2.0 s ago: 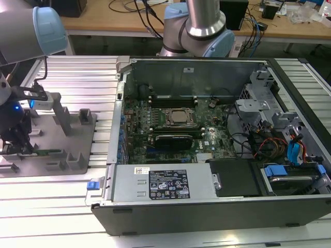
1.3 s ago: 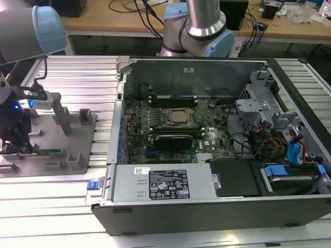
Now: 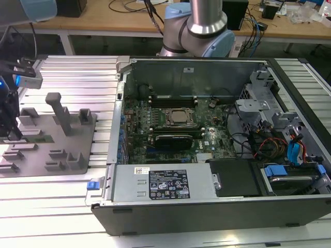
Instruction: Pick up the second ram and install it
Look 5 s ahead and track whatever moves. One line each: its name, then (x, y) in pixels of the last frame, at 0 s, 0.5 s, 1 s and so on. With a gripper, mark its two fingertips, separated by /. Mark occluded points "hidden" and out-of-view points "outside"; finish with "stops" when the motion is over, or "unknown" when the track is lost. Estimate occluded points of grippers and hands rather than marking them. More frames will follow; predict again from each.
green RAM stick: (25, 139) (23, 134) (21, 130) (20, 126) (19, 123) (18, 119) (16, 113) (15, 110) (14, 105) (13, 102) (12, 100)
gripper: (21, 147)/(21, 147) (17, 142)/(17, 142) (14, 138)/(14, 138) (11, 134)/(11, 134) (8, 131)/(8, 131) (4, 127)/(4, 127) (2, 123)/(2, 123) outside outside outside outside

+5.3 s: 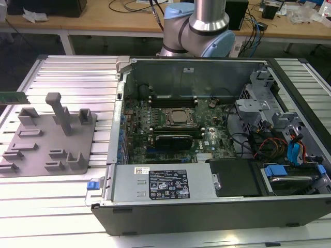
green RAM stick: (12, 98) (14, 98) (17, 98) (17, 94) (17, 91) (19, 91) (23, 92) (28, 92) (34, 92) (41, 92) (51, 92)
gripper: outside outside (2, 108)/(2, 108) (0, 105)/(0, 105) outside (6, 102)/(6, 102) (12, 102)/(12, 102) (22, 102)/(22, 102) (31, 102)/(31, 102) (42, 102)/(42, 102) (49, 101)/(49, 101)

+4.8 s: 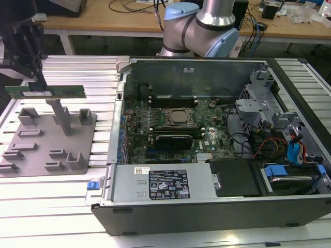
green RAM stick: (46, 92) (58, 92) (70, 92) (81, 92) (91, 93) (101, 93) (110, 93) (119, 93) (128, 94) (137, 94) (145, 94)
gripper: (47, 101)/(47, 101) (55, 101)/(55, 101) (68, 101)/(68, 101) (78, 101)/(78, 101) (89, 102)/(89, 102) (99, 101)/(99, 101) (106, 101)/(106, 101) (117, 101)/(117, 101) (125, 102)/(125, 102) (132, 102)/(132, 102) (139, 102)/(139, 102)

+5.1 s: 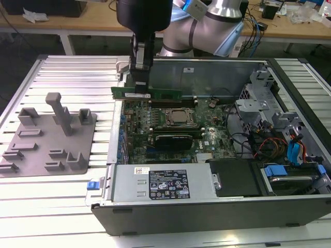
green RAM stick: (147, 95) (153, 95) (159, 96) (164, 96) (171, 97) (173, 98) (175, 98) (176, 97) (176, 97) stops
gripper: (140, 102)/(140, 102) (147, 102)/(147, 102) (153, 102)/(153, 102) (159, 103)/(159, 103) (164, 104)/(164, 104) (167, 104)/(167, 104) (169, 104)/(169, 104) (170, 103)/(170, 103) (169, 103)/(169, 103) (169, 102)/(169, 102) (168, 101)/(168, 101)

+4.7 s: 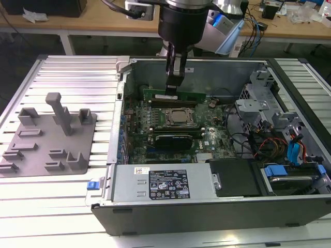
green RAM stick: (175, 96) (174, 95) (173, 93) (172, 94) (174, 97) (174, 98) (173, 100) (173, 102) (174, 103) (174, 107) (174, 109)
gripper: (168, 102)/(168, 102) (168, 100)/(168, 100) (167, 98)/(167, 98) (166, 99)/(166, 99) (168, 102)/(168, 102) (168, 103)/(168, 103) (168, 105)/(168, 105) (168, 107)/(168, 107) (168, 109)/(168, 109) (168, 112)/(168, 112) (168, 113)/(168, 113)

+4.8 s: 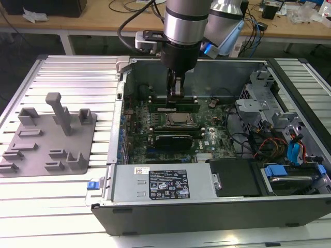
green RAM stick: (174, 109) (174, 109) (174, 109) (174, 110) (174, 111) (174, 112) (174, 113) (173, 115) (174, 115) stops
gripper: (168, 113)/(168, 113) (168, 113)/(168, 113) (168, 113)/(168, 113) (168, 114)/(168, 114) (168, 115)/(168, 115) (168, 116)/(168, 116) (168, 118)/(168, 118) (168, 119)/(168, 119) stops

